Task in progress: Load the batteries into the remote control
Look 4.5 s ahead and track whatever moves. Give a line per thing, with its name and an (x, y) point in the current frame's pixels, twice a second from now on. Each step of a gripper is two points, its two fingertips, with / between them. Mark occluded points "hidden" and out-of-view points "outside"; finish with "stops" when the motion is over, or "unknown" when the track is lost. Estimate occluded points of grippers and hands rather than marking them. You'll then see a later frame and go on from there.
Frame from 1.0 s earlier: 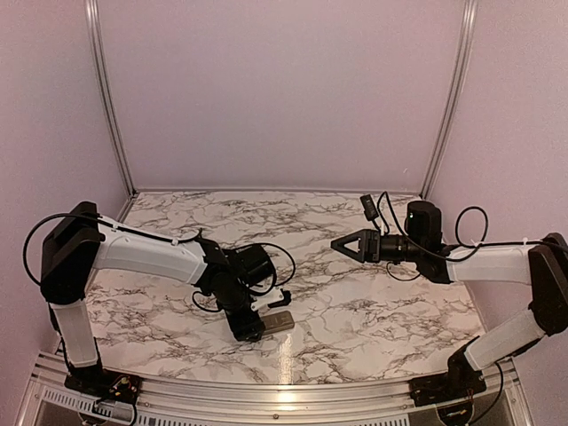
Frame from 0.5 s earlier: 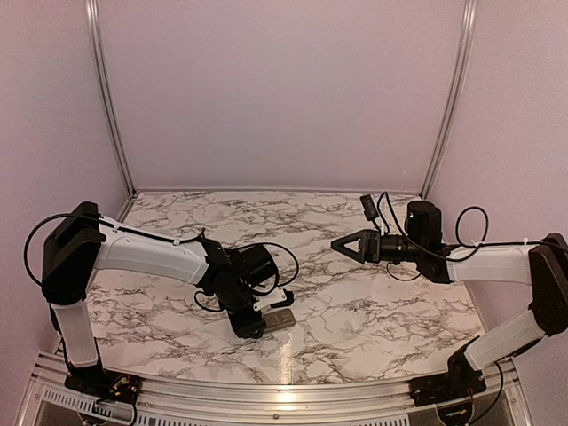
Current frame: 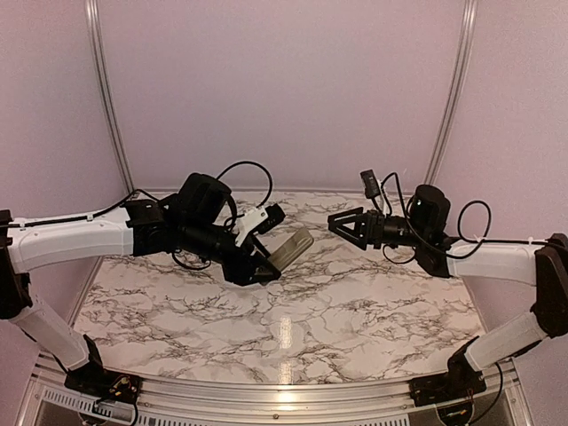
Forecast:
white remote control: (285, 255) (291, 236) (289, 230) (284, 224) (276, 220) (280, 248) (285, 276) (289, 297) stops
robot's left gripper: (272, 261)/(279, 277) (284, 243)/(287, 258) (281, 238)/(284, 253) (278, 234)/(284, 253) (224, 203)/(244, 221) (179, 218)/(208, 217) (177, 233)/(205, 230) (182, 237)/(209, 233) (186, 203)/(216, 197) (183, 242)/(212, 237)
robot's right gripper: (329, 226)/(329, 220) (320, 216)/(305, 194) (300, 218)/(290, 206) (296, 215)/(287, 205) (277, 206)/(280, 200) (270, 255)/(281, 247) (273, 299)/(283, 287) (267, 304)/(285, 281) (285, 240)/(308, 227) (332, 250)/(353, 249)

